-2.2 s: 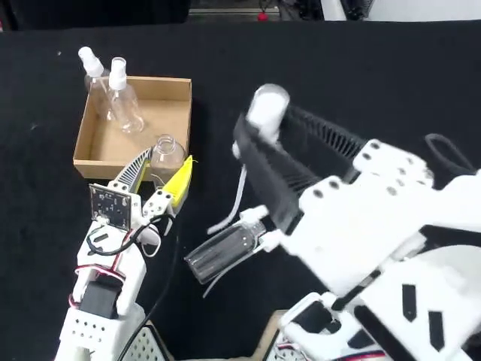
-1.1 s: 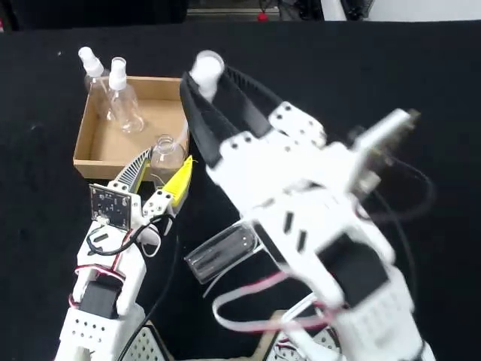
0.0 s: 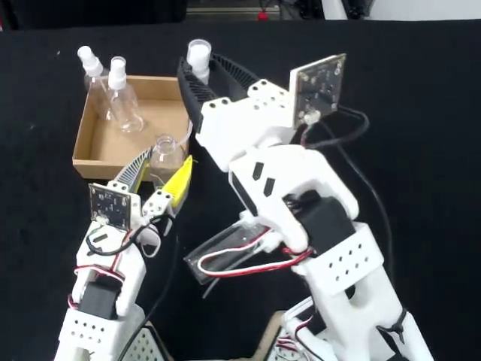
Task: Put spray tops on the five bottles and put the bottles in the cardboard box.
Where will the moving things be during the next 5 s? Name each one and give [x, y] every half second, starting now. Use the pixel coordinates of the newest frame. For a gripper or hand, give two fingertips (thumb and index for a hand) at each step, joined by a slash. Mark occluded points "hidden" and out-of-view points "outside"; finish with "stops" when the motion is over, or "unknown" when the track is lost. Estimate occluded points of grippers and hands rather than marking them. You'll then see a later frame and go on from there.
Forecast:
white spray top with tube: [198, 74] [193, 64] [187, 89] [163, 112] [160, 128] [144, 131] hidden hidden hidden hidden hidden
clear plastic bottle: [167, 162] [167, 162] [168, 162] [167, 162] [166, 162] [146, 163] [30, 177] hidden hidden hidden hidden
left gripper: [152, 147]/[192, 156] [152, 148]/[192, 156] [153, 149]/[193, 157] [151, 149]/[192, 157] [152, 148]/[192, 157] [130, 153]/[172, 156] [25, 164]/[42, 155] [0, 175]/[2, 159] outside outside outside
right gripper: [181, 59]/[210, 54] [176, 50]/[206, 43] [173, 79]/[199, 72] [147, 110]/[170, 96] [152, 116]/[176, 99] [214, 128]/[239, 119] [215, 163]/[238, 153] [207, 183]/[228, 171] [205, 187]/[227, 174] stops

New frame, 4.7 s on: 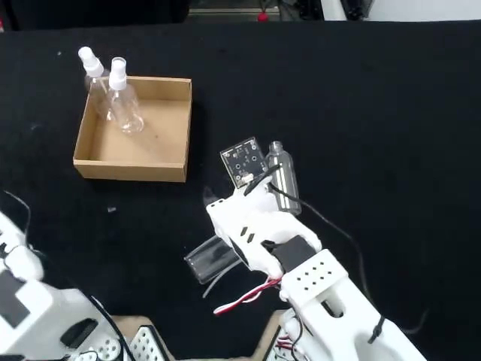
right gripper: [206, 188]/[228, 175] [206, 188]/[228, 175] [206, 188]/[228, 175] [206, 188]/[228, 175] [206, 188]/[228, 175] [206, 188]/[228, 175] [206, 188]/[228, 175] [206, 188]/[228, 175] [206, 188]/[228, 175] [206, 188]/[228, 175] [214, 182]/[236, 170]

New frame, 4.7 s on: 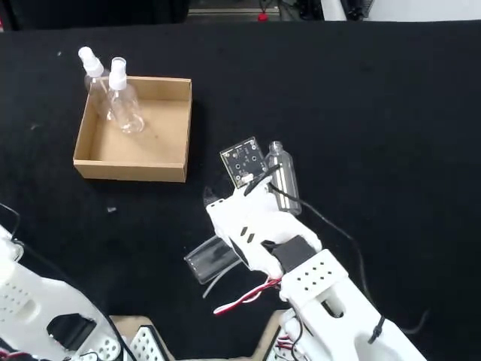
white spray top with tube: hidden hidden hidden [17, 85] [153, 61] [173, 55] [162, 57] [168, 56] [172, 61] stops
clear plastic bottle: hidden hidden hidden [33, 114] [162, 86] [178, 80] [169, 82] [174, 81] [177, 87] stops
left gripper: outside outside outside [6, 92]/[53, 82] [141, 65]/[186, 71] [162, 55]/[201, 62] [152, 59]/[189, 63] [158, 58]/[192, 63] [161, 65]/[194, 70] stops
right gripper: [206, 188]/[228, 175] [220, 177]/[242, 167] [233, 167]/[256, 159] [249, 155]/[272, 149] [277, 149]/[300, 145] [287, 152]/[306, 146] stops
human hand: outside outside outside outside outside outside outside [135, 359]/[156, 359] [139, 359]/[163, 344] stops

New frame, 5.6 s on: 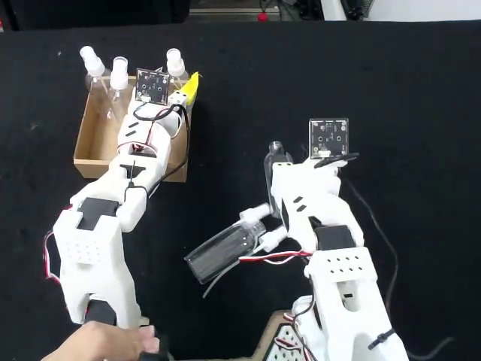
white spray top with tube: [176, 65] [176, 65] [177, 75] [180, 70] [184, 60] [185, 56] [183, 61] [181, 65] [180, 67] [180, 67] hidden
clear plastic bottle: [178, 91] [178, 91] [170, 102] [169, 101] [169, 97] [169, 97] [167, 103] [165, 111] [161, 122] [159, 127] [159, 127]
left gripper: [162, 67]/[198, 73] [162, 67]/[198, 73] [162, 66]/[197, 72] [163, 61]/[198, 66] [164, 54]/[199, 58] [164, 50]/[199, 55] [164, 51]/[199, 56] [162, 56]/[198, 61] [155, 78]/[195, 84] [154, 91]/[195, 97] [152, 96]/[190, 102]
human hand: [134, 359]/[156, 345] [133, 359]/[155, 348] [132, 359]/[154, 358] [129, 359]/[150, 350] [126, 359]/[147, 338] [126, 359]/[146, 335] [129, 359]/[149, 349] [131, 359]/[152, 359] outside outside [105, 359]/[134, 353]

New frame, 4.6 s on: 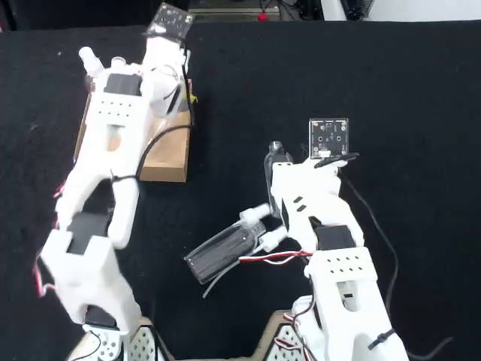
white spray top with tube: [180, 67] hidden [180, 67] [180, 67] [180, 67] [180, 67] [179, 67] [175, 67] [171, 66] stops
clear plastic bottle: [159, 127] [159, 127] [159, 127] [159, 127] [159, 128] [158, 130] [156, 130] [153, 129] [150, 128] stops
left gripper: [154, 93]/[195, 99] [152, 97]/[189, 102] [150, 99]/[186, 103] [148, 103]/[183, 110] [148, 109]/[181, 119] [147, 113]/[179, 124] [146, 117]/[178, 128] [144, 118]/[176, 130] [141, 120]/[175, 131] [141, 123]/[179, 130] [141, 125]/[179, 133]
human hand: outside [105, 359]/[134, 353] [97, 359]/[138, 348] [94, 359]/[141, 346] [93, 359]/[143, 346] [92, 359]/[144, 347] [92, 359]/[144, 347] outside outside outside outside

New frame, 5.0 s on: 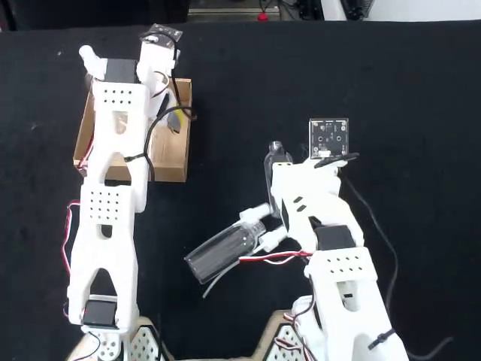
clear plastic bottle: [148, 128] [150, 137] [148, 138] [147, 138] [147, 138] [145, 138] [144, 138] [147, 138] [153, 137] [157, 138] [153, 140]
clear bottle with white spray top: [115, 101] [113, 104] [111, 107] hidden [110, 111] stops
left gripper: [141, 125]/[179, 133] [141, 117]/[180, 123] [135, 144]/[177, 152] [125, 140]/[168, 145] [127, 143]/[167, 147] [130, 144]/[161, 147] [131, 143]/[159, 145] [134, 142]/[163, 145] [140, 144]/[168, 147] [143, 146]/[171, 149] [141, 148]/[168, 153]

